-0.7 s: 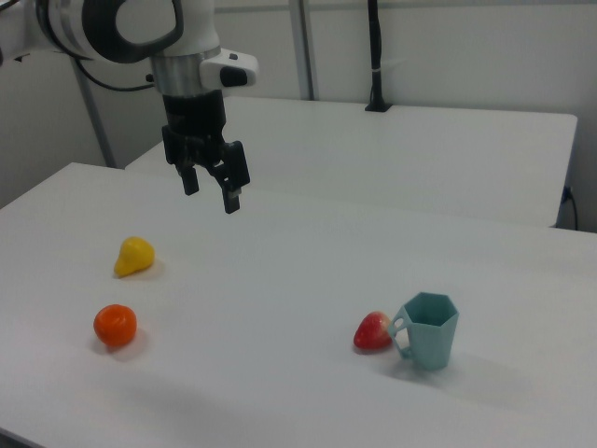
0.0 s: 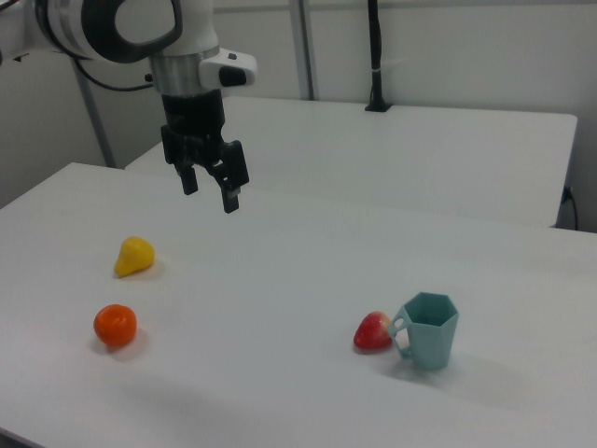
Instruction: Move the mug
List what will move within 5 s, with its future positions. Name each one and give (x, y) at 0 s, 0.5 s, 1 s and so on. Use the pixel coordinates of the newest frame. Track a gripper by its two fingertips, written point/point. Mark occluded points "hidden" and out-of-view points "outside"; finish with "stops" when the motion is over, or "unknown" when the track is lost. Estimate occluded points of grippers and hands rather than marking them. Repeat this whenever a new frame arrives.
gripper: (233, 211)/(196, 195) (234, 211)/(197, 196) (246, 218)/(210, 200) (262, 228)/(227, 209) (310, 241)/(285, 212) (377, 294)/(357, 258) (401, 332)/(380, 297) (409, 335)/(389, 302) (409, 347)/(389, 317) (409, 346)/(397, 328) (407, 347)/(400, 337)

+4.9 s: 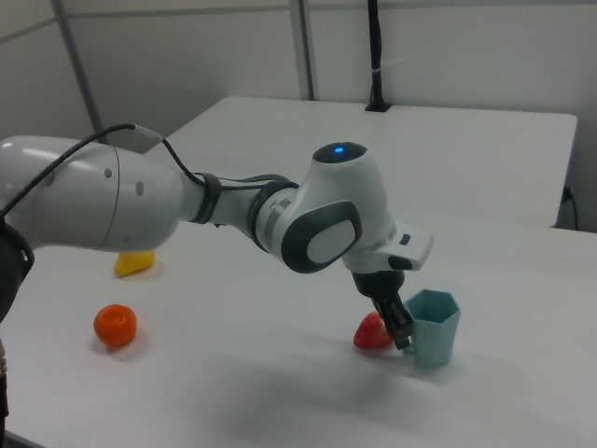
teal hexagonal mug: (428, 328) (429, 306) (430, 285) (405, 272) (336, 274) (266, 277) (234, 282) (236, 288) stops
gripper: (407, 347)/(399, 335) (406, 347)/(400, 338) (411, 328)/(404, 319) (379, 273)/(372, 265) (284, 250)/(277, 245) (213, 280)/(205, 275) (224, 298)/(216, 293) (227, 305)/(218, 300) (237, 306)/(210, 291) (248, 259)/(219, 241) (254, 236)/(218, 217)

